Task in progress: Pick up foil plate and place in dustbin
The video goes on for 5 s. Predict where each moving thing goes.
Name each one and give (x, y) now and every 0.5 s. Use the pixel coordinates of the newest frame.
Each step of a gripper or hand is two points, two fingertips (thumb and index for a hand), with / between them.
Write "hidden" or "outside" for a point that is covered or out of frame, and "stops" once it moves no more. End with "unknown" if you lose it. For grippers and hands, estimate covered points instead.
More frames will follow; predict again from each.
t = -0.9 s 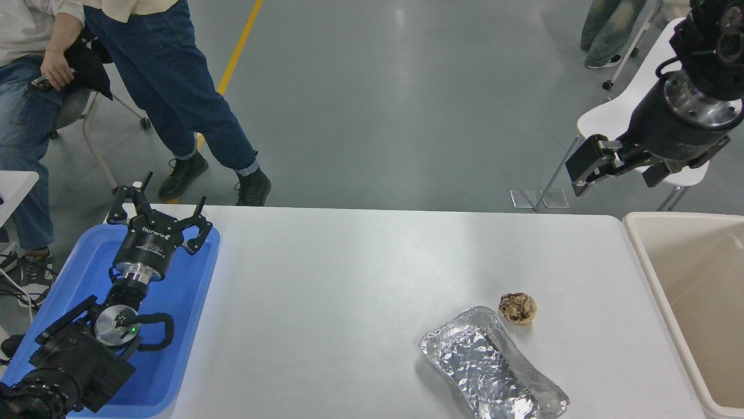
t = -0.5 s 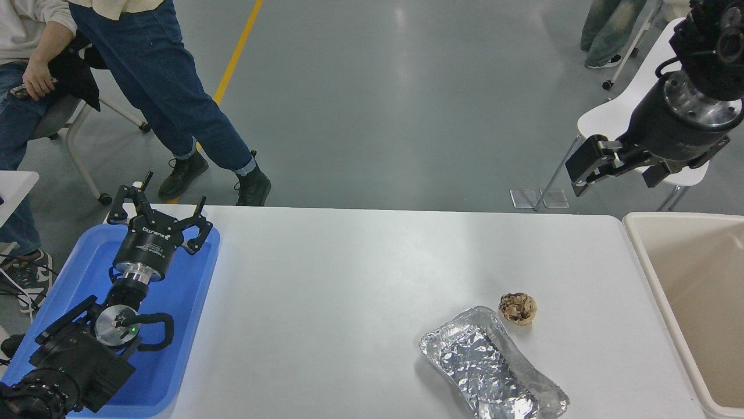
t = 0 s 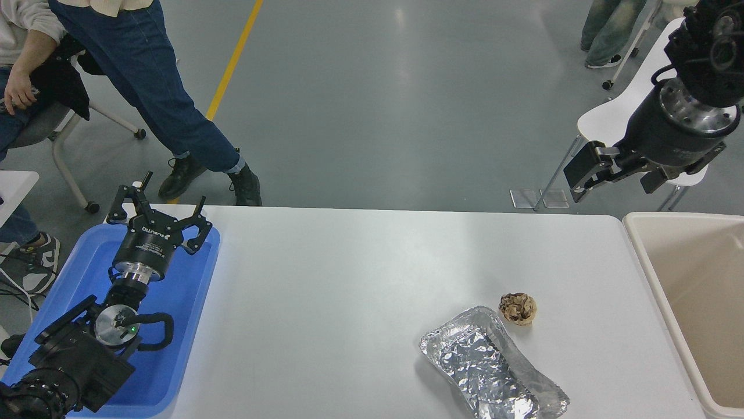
crumpled aluminum foil plate: (492, 368) (492, 368) (492, 368) (492, 368) (492, 368) (492, 368) (491, 365) (494, 360) (506, 348) (538, 281) (563, 211)
robot's right gripper: (583, 196)/(649, 187) (576, 216)/(640, 208) (541, 254)/(599, 244) (525, 315)/(572, 295) (505, 347)/(547, 330) (499, 368)/(535, 355) (517, 366)/(517, 366) (518, 363)/(518, 363) (537, 349)/(537, 349) (576, 284)/(576, 284) (607, 206)/(607, 206)

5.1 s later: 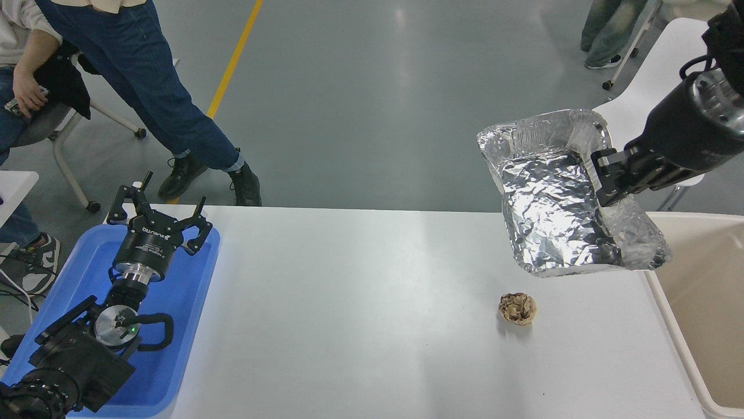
crumpled aluminum foil plate: (568, 194) (643, 200) (743, 246) (743, 306) (743, 289) (739, 281) (739, 283) (724, 316) hidden hidden hidden
human hand: (48, 95)/(38, 109) (49, 92)/(40, 108) (48, 93)/(40, 108) (49, 93)/(41, 108) (49, 93)/(41, 108) (49, 93)/(41, 108) (49, 93)/(41, 108) (49, 93)/(41, 108) (43, 93)/(35, 108) (23, 32)/(23, 43) (23, 26)/(24, 38)
robot's right gripper: (610, 199)/(610, 199) (693, 211)/(693, 211) outside outside outside outside outside outside outside (742, 306)/outside (695, 324)/outside

